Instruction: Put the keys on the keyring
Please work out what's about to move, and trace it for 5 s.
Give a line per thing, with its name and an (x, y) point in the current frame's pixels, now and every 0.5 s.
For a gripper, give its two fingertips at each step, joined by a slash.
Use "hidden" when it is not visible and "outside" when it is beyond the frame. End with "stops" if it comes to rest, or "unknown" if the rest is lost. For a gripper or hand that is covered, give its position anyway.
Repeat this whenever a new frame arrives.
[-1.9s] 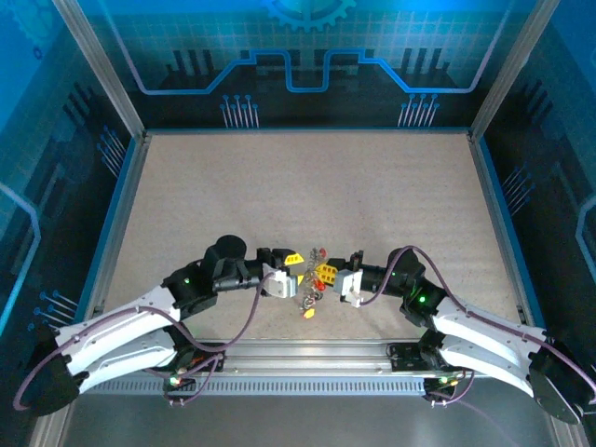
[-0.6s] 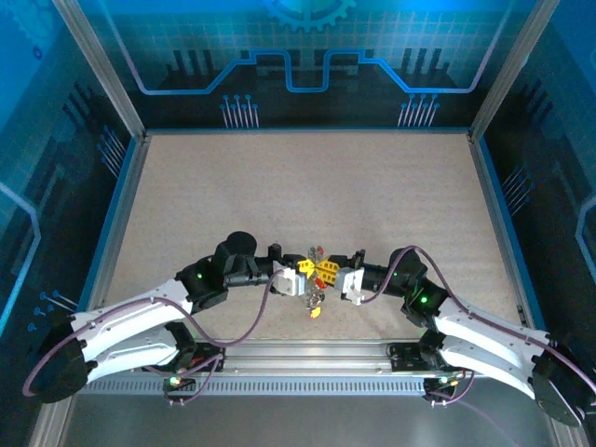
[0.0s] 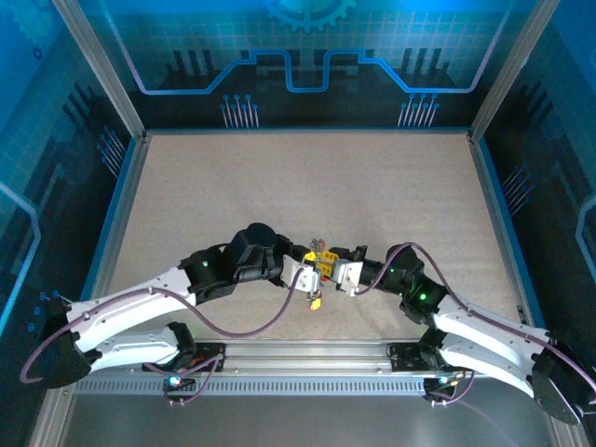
robot's left gripper: (314, 257)/(314, 258) (314, 256)/(314, 257) (315, 251)/(314, 257) (272, 210)/(290, 239) (210, 234)/(236, 231) (218, 277)/(228, 269) (223, 282)/(228, 275) (223, 279)/(226, 275) (221, 274)/(226, 268) (221, 280)/(228, 270) (224, 280)/(227, 274)
robot's right gripper: (318, 261)/(319, 255) (318, 259)/(319, 254) (319, 255)/(319, 254) (325, 257)/(325, 257) (327, 259)/(327, 259) (328, 261)/(328, 261) stops

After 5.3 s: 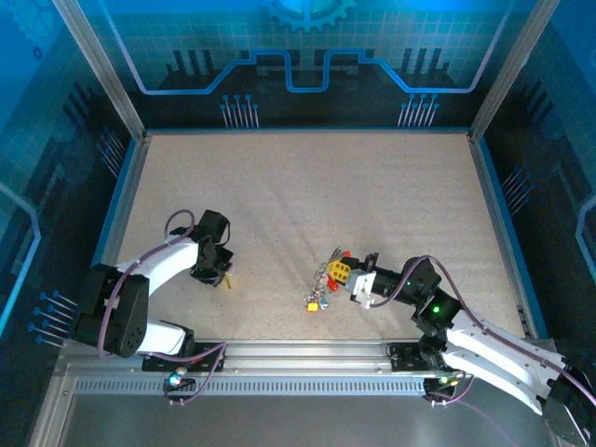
key with pale blue tag: (229, 274) (229, 274) (229, 274) (229, 271) (228, 268) (226, 266) hidden hidden hidden hidden (264, 234)
robot's left gripper: (222, 277)/(224, 273) (222, 271)/(226, 265) (221, 276)/(227, 267) (227, 271)/(229, 269) (224, 264)/(224, 263) (224, 263)/(226, 261) (223, 263)/(228, 259) (225, 262)/(230, 257) (227, 262)/(231, 258) (229, 261)/(229, 260) (245, 234)/(246, 234)

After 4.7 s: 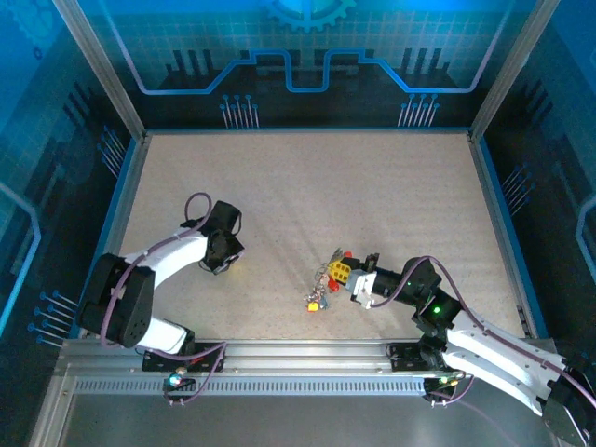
key with pale blue tag: hidden (264, 234) (288, 252) (310, 268) (313, 271) (314, 274) (316, 276) (319, 278) (321, 282) stops
robot's left gripper: (230, 259)/(230, 259) (267, 233)/(267, 233) (295, 255)/(295, 256) (314, 265)/(314, 266) (315, 268)/(315, 269) (317, 271)/(316, 271) (319, 274)/(318, 275) (320, 268)/(318, 275) (322, 262)/(321, 274) (313, 253)/(314, 266) (321, 256)/(321, 269)

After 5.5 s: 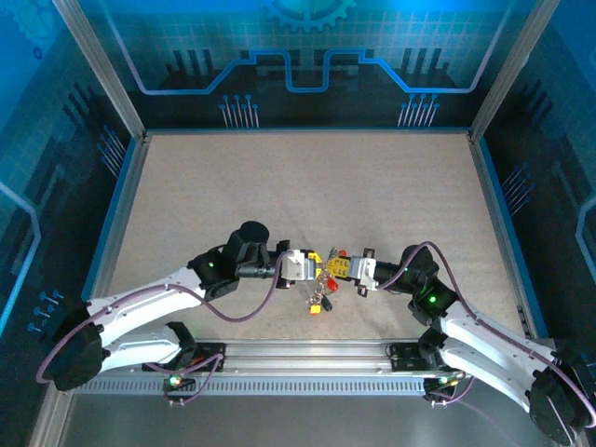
large metal keyring with tagged keys: (324, 278) (324, 278) (314, 273) (307, 271) stops
key with pale blue tag: (320, 285) (320, 285) (310, 282) (304, 281) stops
robot's left gripper: (321, 262)/(321, 269) (322, 263)/(322, 264) (310, 257)/(310, 258) (303, 258)/(303, 259) (304, 258)/(304, 259) (307, 255)/(307, 256) (298, 255)/(299, 265) (299, 254)/(300, 265) (304, 260)/(304, 261) (302, 258)/(302, 267) (304, 254)/(305, 261)
robot's right gripper: (328, 264)/(328, 263) (328, 263)/(328, 263) (323, 261)/(325, 252) (317, 265)/(319, 255) (312, 263)/(313, 256) stops

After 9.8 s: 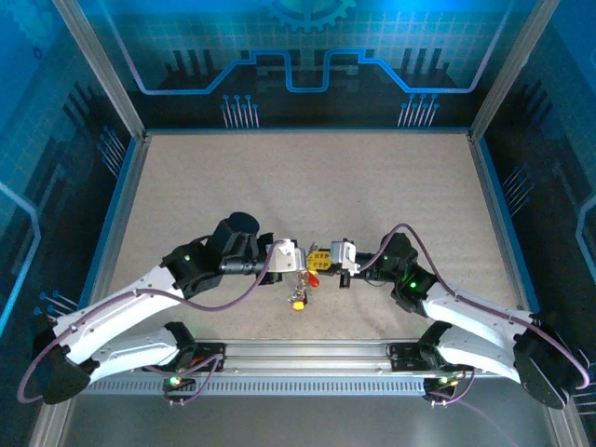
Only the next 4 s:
large metal keyring with tagged keys: (304, 275) (302, 272) (309, 283) (315, 291) (315, 291) (315, 291) (314, 291) stops
key with pale blue tag: (301, 286) (298, 283) (322, 289) (337, 294) (336, 294) (336, 294) (332, 294) (327, 294) (322, 294)
robot's left gripper: (301, 258)/(302, 260) (300, 254)/(300, 254) (302, 252)/(302, 253) (298, 256)/(300, 263) (305, 256)/(309, 266) (299, 253)/(305, 263) (290, 254)/(297, 264) (289, 255)/(296, 265) (294, 261)/(299, 272)
robot's right gripper: (308, 260)/(308, 260) (308, 261)/(308, 257) (306, 256)/(306, 256) (314, 246)/(318, 236) (348, 251)/(359, 249) (345, 307)/(354, 306) (329, 300)/(338, 299) (328, 294)/(338, 292) (336, 298)/(342, 296)

